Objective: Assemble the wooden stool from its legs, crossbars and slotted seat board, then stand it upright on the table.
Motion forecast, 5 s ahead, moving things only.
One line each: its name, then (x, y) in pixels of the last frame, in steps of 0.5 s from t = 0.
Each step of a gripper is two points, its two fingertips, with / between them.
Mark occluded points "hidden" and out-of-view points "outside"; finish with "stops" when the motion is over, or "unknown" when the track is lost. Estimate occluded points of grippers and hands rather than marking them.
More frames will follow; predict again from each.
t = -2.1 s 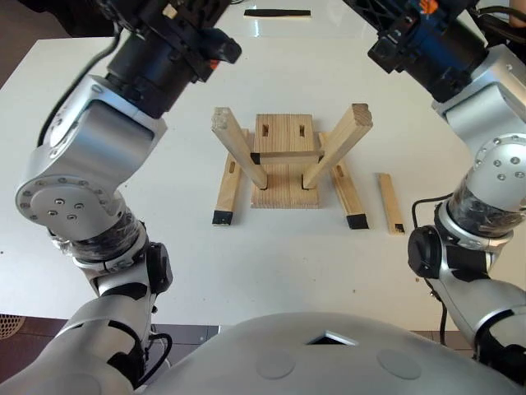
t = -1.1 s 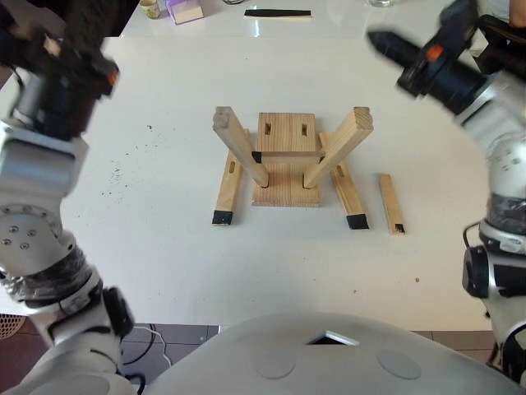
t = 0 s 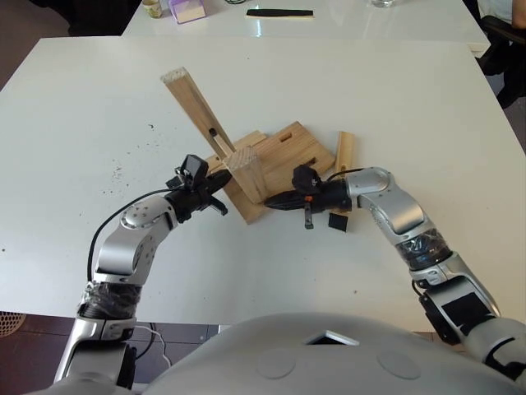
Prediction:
wooden stool seat with two fitted legs: (258, 160) (256, 159) (257, 158) (258, 155) (254, 167) (255, 170) (268, 155) (278, 146) (281, 138) stops
wooden leg with black tip: (220, 160) (215, 153) (215, 153) (215, 144) (214, 145) (214, 146) (212, 143) stops
left gripper: (228, 170)/(231, 174) (206, 160)/(210, 166) (228, 206)/(232, 209) (217, 190)/(220, 193) (182, 147)/(185, 150) (232, 209)/(235, 211) (237, 176)/(240, 178) (242, 160)/(246, 162) (187, 150)/(191, 151) (159, 141)/(164, 141) (161, 143)/(166, 143)
right gripper: (264, 204)/(265, 201) (295, 129)/(297, 126) (301, 142)/(302, 139) (311, 165)/(312, 161) (307, 166)/(309, 164) (302, 171)/(304, 169) (305, 176)/(307, 174) (310, 175)/(311, 173) (357, 154)/(359, 151) (383, 198)/(402, 193) (381, 211)/(407, 205)

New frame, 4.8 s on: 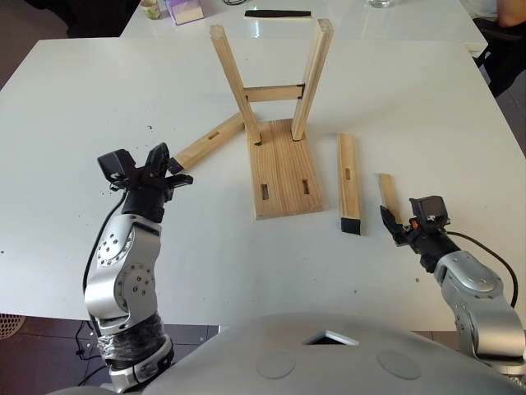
wooden leg with black tip: (210, 140) (210, 140) (207, 141) (210, 140) (210, 140) (210, 140) (210, 140) (210, 140) (210, 140) (210, 140) (221, 147)
short wooden crossbar: (391, 204) (392, 205) (430, 137) hidden (314, 18) (305, 42) (294, 73) (277, 87) (242, 98) (165, 112) (186, 127)
left gripper: (160, 144)/(165, 143) (162, 142)/(167, 142) (135, 98)/(140, 96) outside outside outside (283, 42)/(292, 65) (268, 56)/(277, 75) (234, 74)/(244, 88) (159, 98)/(170, 107) (181, 113)/(191, 125)
right gripper: (381, 206)/(409, 199) (382, 218)/(403, 214) (421, 156)/(438, 156) (332, 29)/(342, 29) (315, 38)/(322, 14) (319, 77)/(323, 50) (321, 114)/(321, 89) (323, 123)/(321, 96) (324, 118)/(324, 91) (323, 95)/(334, 72) (321, 103)/(333, 82)

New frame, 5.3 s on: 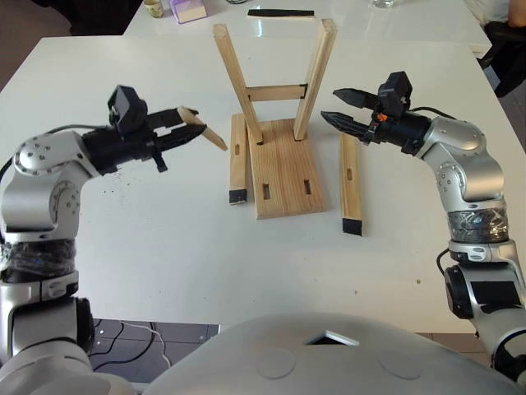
wooden leg with black tip: (238, 159) (236, 159) (235, 167) (233, 176) (234, 177) (235, 173) (237, 170) (236, 183) stops
short wooden crossbar: (202, 128) (223, 135) (222, 143) (221, 151) (222, 152) (224, 147) (227, 143) (222, 158) stops
left gripper: (197, 112)/(207, 127) (223, 120)/(228, 135) (223, 128)/(227, 144) (223, 137)/(226, 152) (224, 137)/(227, 152) (226, 132)/(229, 147) (229, 128)/(233, 142) (201, 139)/(208, 156) (187, 65)/(210, 67) (186, 64)/(209, 57) (135, 98)/(159, 90)
right gripper: (321, 113)/(333, 92) (321, 107)/(333, 87) (316, 112)/(329, 93) (312, 117)/(325, 98) (307, 119)/(320, 101) (302, 119)/(315, 102) (302, 118)/(316, 102) (324, 117)/(339, 105) (328, 124)/(345, 113) (324, 120)/(341, 110) (327, 128)/(343, 118)

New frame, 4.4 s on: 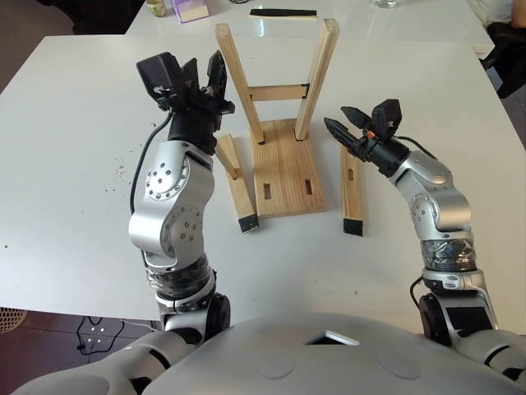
wooden leg with black tip: (238, 182) (237, 183) (237, 183) (238, 183) (236, 186) (219, 183) (175, 105) (132, 28) (189, 28) (271, 47) (299, 63)
short wooden crossbar: (225, 158) (224, 159) (223, 159) (226, 159) (229, 162) (227, 174) hidden hidden hidden (177, 7) (193, 38)
left gripper: (196, 58)/(219, 50) (145, 91)/(169, 84) (129, 131)/(152, 125) (224, 188)/(244, 185) (228, 198)/(247, 197) (203, 196)/(224, 198) (157, 111)/(181, 108) (112, 25)/(138, 18) (168, 30)/(192, 37) (251, 57)/(270, 83) (276, 85)/(292, 118)
right gripper: (324, 118)/(340, 108) (326, 126)/(343, 116) (328, 134)/(344, 125) (327, 140)/(343, 131) (323, 137)/(339, 129) (326, 130)/(343, 124) (334, 71)/(355, 67) (343, 12)/(367, 11) (341, 1)/(360, 0) (336, 1)/(348, 0) (319, 20)/(331, 2)

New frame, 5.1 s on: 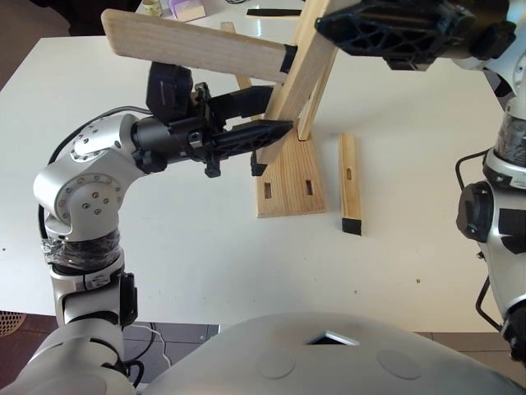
wooden stool seat with two fitted legs: (286, 138) (286, 138) (286, 138) (286, 138) (286, 137) (286, 132) (281, 129) stops
wooden leg with black tip: (302, 66) (312, 63) (322, 60) (337, 102) (350, 142) (345, 141) (331, 145) (326, 143) (327, 145) stops
short wooden crossbar: (197, 45) (215, 40) (232, 35) (266, 92) (294, 148) (292, 148) (281, 152) stops
left gripper: (278, 91)/(293, 124) (275, 95)/(289, 126) (272, 99)/(284, 127) (226, 109)/(242, 122) (182, 115)/(201, 115) (186, 120)/(205, 119) (194, 122)/(212, 121) (195, 125)/(213, 123) (188, 137)/(206, 133) (182, 148)/(200, 143) (180, 155)/(198, 148)
right gripper: (315, 25)/(327, 2) (311, 44)/(316, 18) (307, 62)/(305, 34) (319, 113)/(317, 86) (331, 159)/(329, 135) (327, 157)/(325, 135) (315, 161)/(313, 140) (314, 166)/(316, 146) (323, 181)/(333, 167) (333, 197)/(350, 188) (342, 209)/(362, 203)

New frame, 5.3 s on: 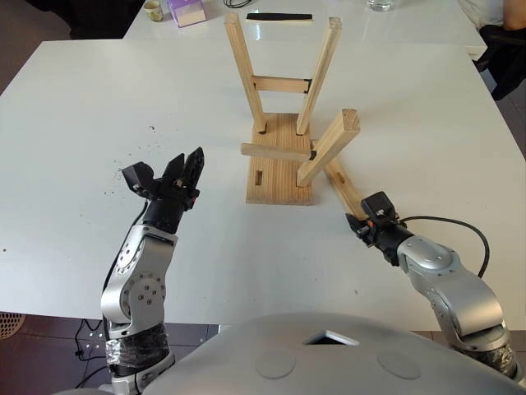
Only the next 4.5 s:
wooden leg with black tip: (344, 186) (394, 114) (382, 32) (350, 0) (306, 2) (284, 20) (278, 18) (184, 74) (184, 128) (213, 156)
left gripper: (183, 153)/(201, 147) (153, 89)/(170, 79) outside outside outside (210, 0)/(238, 0) (185, 0)/(214, 0) (167, 56)/(187, 70) (196, 111)/(210, 132) (226, 141)/(236, 164)
right gripper: (346, 214)/(365, 207) (391, 128)/(410, 123) (389, 36)/(408, 35) (377, 16)/(394, 0) (360, 44)/(372, 14) (349, 65)/(360, 31) (344, 65)/(349, 30) (358, 36)/(370, 9) (354, 31)/(369, 5) (346, 38)/(362, 12)

